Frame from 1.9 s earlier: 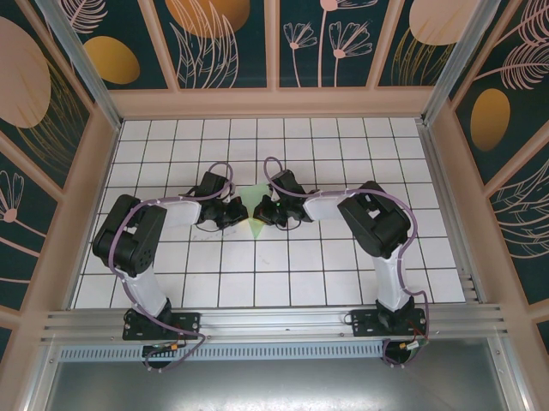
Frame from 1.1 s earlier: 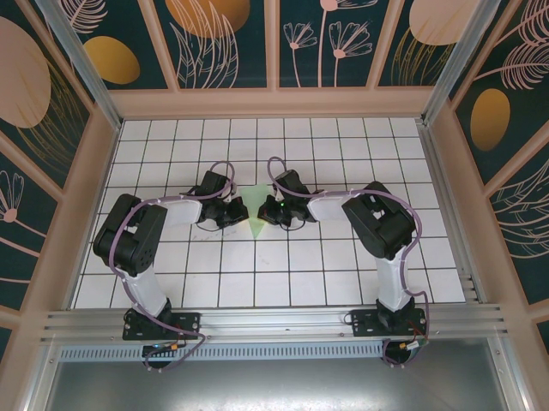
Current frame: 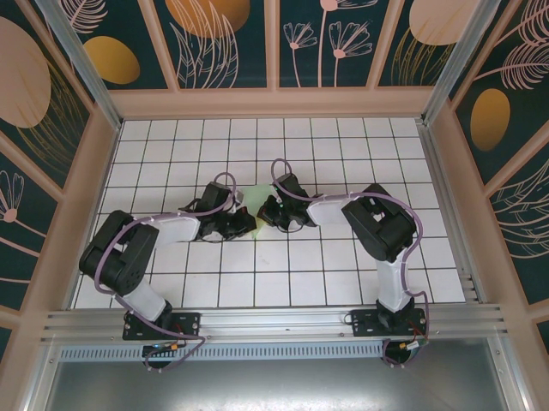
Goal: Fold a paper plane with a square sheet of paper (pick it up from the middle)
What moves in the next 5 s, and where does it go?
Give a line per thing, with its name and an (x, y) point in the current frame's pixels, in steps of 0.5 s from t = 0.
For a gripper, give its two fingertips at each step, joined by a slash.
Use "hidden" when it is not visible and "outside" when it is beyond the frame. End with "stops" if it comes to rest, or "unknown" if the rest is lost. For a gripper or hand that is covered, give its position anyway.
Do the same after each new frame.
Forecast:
robot's right gripper: (259, 217)/(260, 217) (259, 217)/(260, 217) (259, 215)/(259, 215) (265, 209)/(266, 209) (262, 218)/(263, 218) (266, 213)/(267, 213) (275, 199)/(276, 199) (256, 216)/(257, 216) (264, 213)/(265, 214) (275, 192)/(275, 193) (261, 214)/(261, 214)

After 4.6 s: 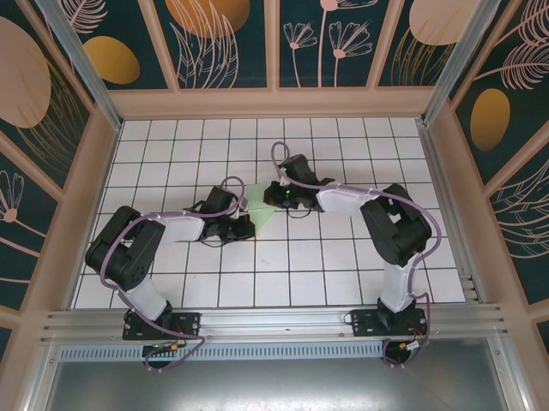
light green folded paper: (258, 206) (259, 206) (260, 206) (260, 205) (261, 205) (261, 205) (265, 201) (278, 192) (289, 195) (290, 205) (290, 207)
robot's left gripper: (254, 234)/(254, 234) (254, 234)/(254, 234) (249, 238)/(249, 238) (255, 208)/(258, 207) (253, 208)/(255, 208) (252, 210)/(254, 210) (250, 211)/(253, 211) (243, 188)/(254, 186) (241, 190)/(263, 190) (251, 198)/(268, 205) (263, 206)/(277, 216)
robot's right gripper: (266, 199)/(266, 199) (261, 214)/(261, 214) (261, 214)/(261, 214) (273, 196)/(280, 200) (272, 204)/(282, 208) (264, 206)/(271, 209) (264, 208)/(265, 208) (278, 186)/(279, 186) (287, 191)/(287, 191) (292, 206)/(292, 206) (294, 211)/(294, 211)

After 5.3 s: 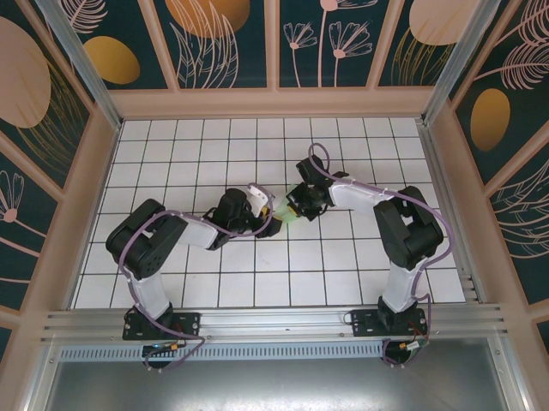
robot's left gripper: (271, 212)/(282, 221) (276, 215)/(282, 221) (279, 217)/(281, 219) (280, 216)/(281, 217) (281, 218)/(282, 218) (281, 218)/(283, 218) (280, 218)/(285, 218) (274, 208)/(284, 208) (276, 208)/(285, 207) (282, 212)/(286, 212) (283, 215)/(285, 215)
robot's right gripper: (292, 210)/(292, 210) (290, 210)/(290, 211) (288, 201)/(297, 211) (300, 195)/(309, 203) (294, 204)/(301, 209) (292, 204)/(299, 209) (289, 202)/(298, 209) stops

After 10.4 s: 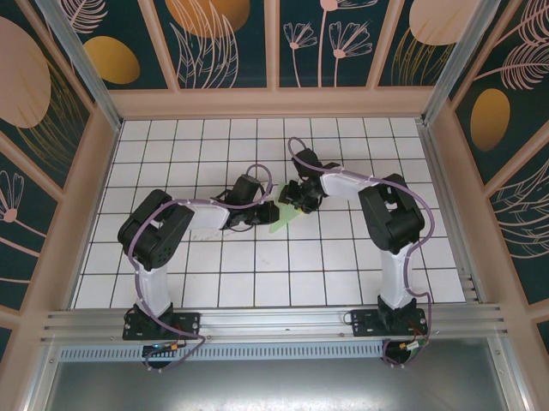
robot's right gripper: (284, 205)/(297, 211) (285, 206)/(297, 211) (283, 196)/(294, 201) (283, 200)/(283, 200) (281, 207)/(281, 207) (290, 204)/(290, 204) (302, 192)/(302, 192) (281, 209)/(282, 209) (287, 203)/(288, 203) (309, 179)/(310, 179) (284, 189)/(285, 190)

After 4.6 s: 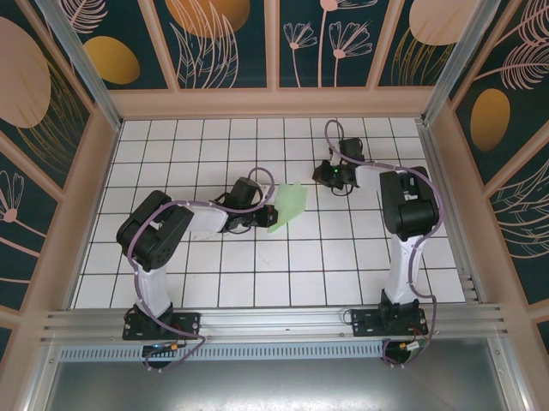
robot's left gripper: (276, 218)/(276, 218) (276, 218)/(276, 218) (275, 219)/(276, 219) (275, 219)/(275, 219) (274, 220)/(275, 220) (277, 221)/(279, 221) (276, 226)/(278, 226) (273, 231)/(274, 231) (267, 235)/(267, 235) (277, 219)/(278, 219) (280, 219)/(280, 219)
robot's right gripper: (313, 177)/(313, 177) (284, 193)/(284, 193) (300, 182)/(301, 183) (285, 190)/(285, 191) (282, 205)/(283, 205) stops

